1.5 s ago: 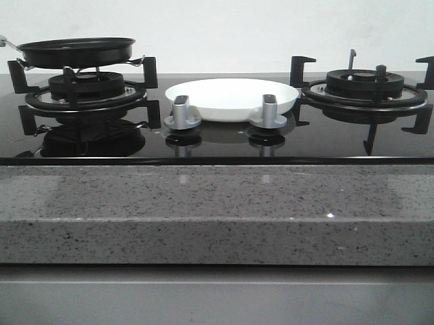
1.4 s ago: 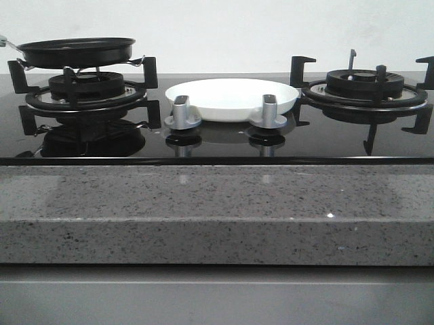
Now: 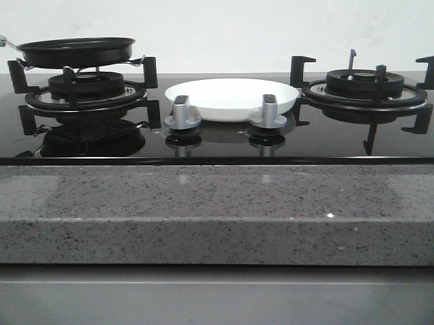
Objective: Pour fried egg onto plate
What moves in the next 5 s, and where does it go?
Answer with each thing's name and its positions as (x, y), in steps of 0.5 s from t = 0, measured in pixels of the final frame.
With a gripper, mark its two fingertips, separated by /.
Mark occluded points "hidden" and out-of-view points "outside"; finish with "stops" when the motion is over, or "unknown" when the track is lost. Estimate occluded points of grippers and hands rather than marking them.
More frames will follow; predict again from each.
white plate: (232, 100) (232, 100) (232, 100) (232, 100) (232, 100) (232, 100) (232, 100) (232, 100) (228, 97) (224, 85) (216, 72)
robot's right gripper: outside outside outside outside outside (362, 13)/(400, 15) (298, 59)/(321, 61) (280, 94)/(300, 96) (285, 99)/(291, 100) (285, 62)/(286, 62) (278, 41)/(279, 42)

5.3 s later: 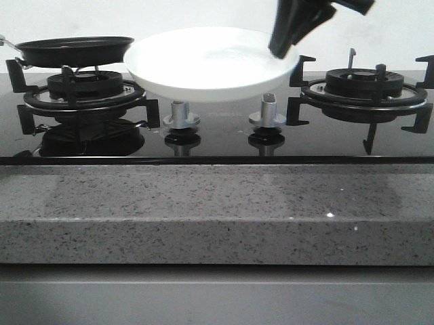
white plate: (212, 64) (237, 85) stops
black frying pan: (75, 53) (75, 53) (75, 53) (75, 53) (75, 53) (75, 53) (75, 53) (81, 34) (88, 14) (108, 4) (150, 8)
robot's right gripper: (279, 55)/(281, 56) (310, 72)/(312, 73) stops

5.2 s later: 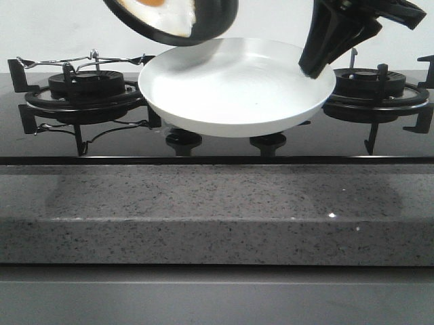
black frying pan: (168, 9) (187, 12) (201, 10) (195, 6) (192, 3) (164, 13) (119, 33) (83, 49) stops
fried egg: (158, 9) (173, 12) (210, 25) (240, 71) (241, 87) (242, 93) stops

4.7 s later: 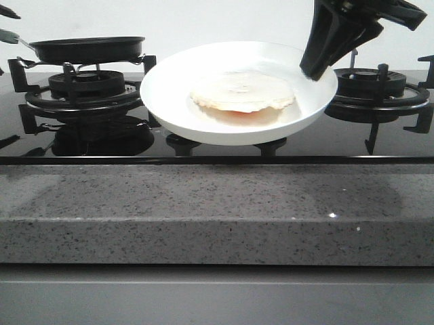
white plate: (239, 93) (239, 93) (239, 93) (239, 93) (239, 93) (238, 92) (236, 86) (235, 70) (236, 65) (235, 94) (233, 99)
fried egg: (242, 93) (242, 93) (242, 93) (242, 93) (242, 93) (242, 92) (239, 86) (236, 71) (235, 66) (233, 95) (231, 98)
robot's right gripper: (311, 75)/(313, 75) (311, 75)/(313, 75) (311, 75)/(313, 75) (311, 75)/(313, 75) (311, 75)/(313, 75) (311, 75)/(313, 75) (311, 74)/(313, 75) (305, 55)/(307, 55) (294, 63)/(296, 63) (291, 91)/(292, 91) (287, 84)/(302, 89)

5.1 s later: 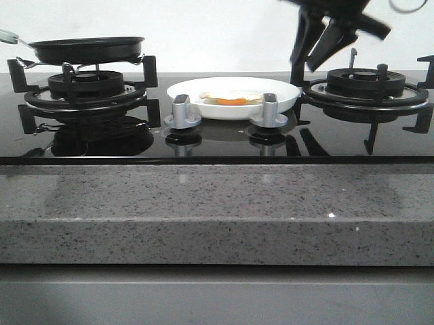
robot's right gripper: (297, 67)/(311, 72) (333, 36)/(333, 36) outside outside outside outside stops

